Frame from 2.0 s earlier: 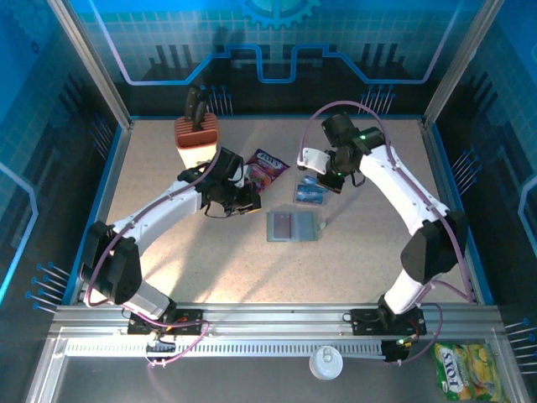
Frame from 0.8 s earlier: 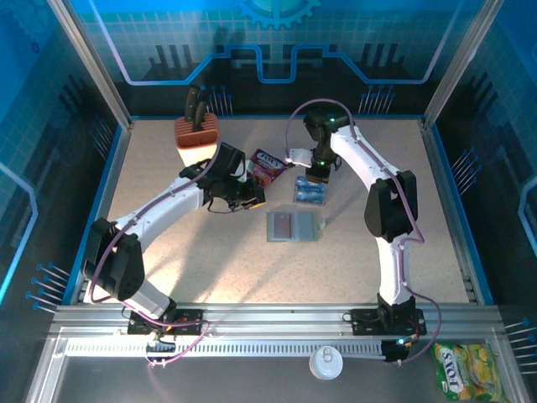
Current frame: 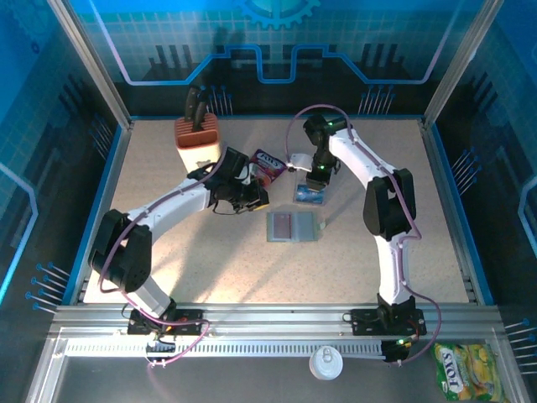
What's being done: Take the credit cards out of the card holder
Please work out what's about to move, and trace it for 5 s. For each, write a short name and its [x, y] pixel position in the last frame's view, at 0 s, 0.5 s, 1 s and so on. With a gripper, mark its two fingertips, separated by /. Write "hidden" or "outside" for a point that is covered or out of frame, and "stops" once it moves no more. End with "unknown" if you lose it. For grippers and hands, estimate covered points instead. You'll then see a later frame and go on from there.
robot's left gripper: [268, 204]/[268, 204] [267, 209]/[267, 209] [262, 209]/[263, 209] [271, 212]/[271, 212] [269, 226]/[269, 226] [267, 230]/[267, 230] [268, 231]/[269, 231] [264, 231]/[265, 231] stops
robot's right gripper: [313, 188]/[314, 183] [309, 192]/[311, 186] [296, 200]/[300, 195] [288, 210]/[293, 207] [282, 218]/[288, 218] [283, 221]/[289, 222] [282, 223]/[288, 224] [278, 224]/[285, 225] [274, 224]/[281, 226] [276, 228]/[283, 229] [278, 228]/[285, 229]

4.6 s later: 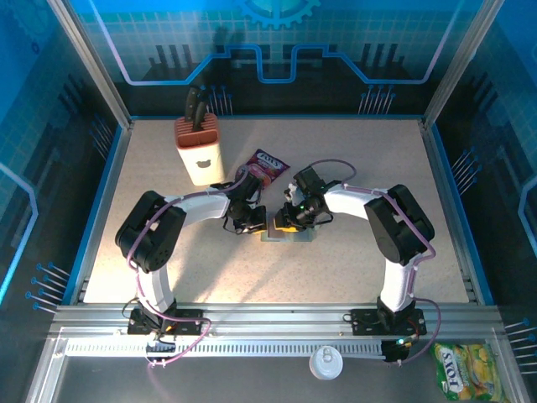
robot's left gripper: [263, 230]/[263, 230] [261, 228]/[262, 228] [269, 217]/[269, 216] [269, 224]/[273, 222] [268, 227]/[274, 224] [271, 227]/[273, 225] [274, 225]/[277, 223] [285, 223]/[289, 221] [296, 222]/[302, 219] [282, 217]/[288, 214] [265, 226]/[272, 224]
robot's right gripper: [277, 228]/[284, 229] [278, 228]/[285, 230] [278, 228]/[284, 230] [279, 227]/[284, 230] [279, 227]/[284, 230] [279, 227]/[284, 230] [281, 226]/[286, 228] [298, 213]/[305, 215] [307, 214]/[315, 216] [305, 217]/[313, 219] [290, 221]/[298, 222]

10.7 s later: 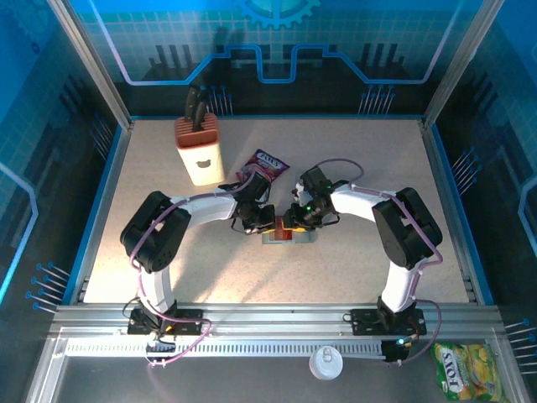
red credit card: [283, 228] [282, 228] [282, 228] [282, 228] [285, 226] [290, 223] [299, 217] [312, 198] [314, 178] stops
robot's right gripper: [285, 228]/[293, 229] [284, 227]/[291, 229] [284, 227]/[288, 228] [288, 229]/[290, 229] [290, 233]/[291, 233] [295, 233]/[295, 233] [304, 215]/[305, 215] [321, 202]/[322, 201] [319, 173]/[320, 173] [320, 172]/[320, 172] [320, 179]/[321, 175]

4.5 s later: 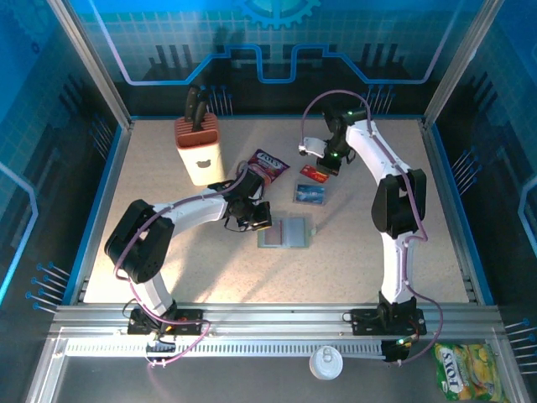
robot's left gripper: [268, 226]/[268, 226] [268, 226]/[268, 226] [268, 226]/[268, 226] [268, 227]/[268, 226] [268, 227]/[268, 227] [267, 227]/[268, 227] [259, 229]/[268, 227] [258, 231]/[264, 229] [259, 235]/[259, 234] stops
robot's right gripper: [320, 173]/[320, 172] [320, 179]/[321, 174] [316, 166]/[319, 158] [312, 172]/[316, 163] [310, 170]/[314, 160] [301, 170]/[308, 161] [288, 201]/[295, 198] [280, 215]/[284, 216] [276, 220]/[281, 221] [275, 223]/[280, 224] [270, 231]/[277, 233]

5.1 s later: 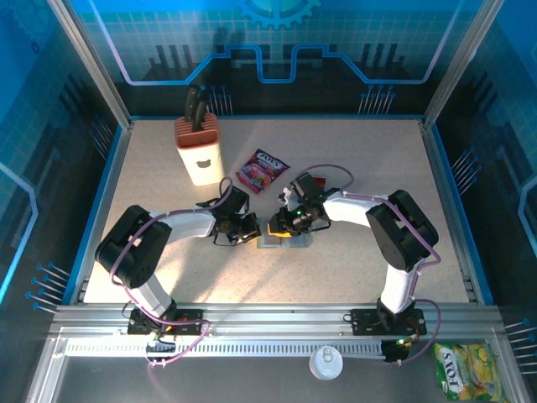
robot's left gripper: [258, 236]/[258, 236] [258, 236]/[258, 236] [257, 237]/[257, 237] [261, 228]/[261, 227] [265, 231]/[268, 229] [265, 233]/[270, 229] [269, 230]/[273, 228] [270, 230]/[274, 228] [284, 225]/[288, 222] [291, 229]/[297, 225] [291, 232]/[298, 228]
robot's right gripper: [270, 233]/[276, 234] [272, 235]/[279, 237] [275, 235]/[282, 237] [275, 235]/[282, 237] [276, 234]/[282, 237] [276, 234]/[282, 236] [276, 234]/[282, 236] [282, 225]/[287, 227] [303, 215]/[312, 216] [306, 221]/[315, 222] [309, 225]/[313, 226]

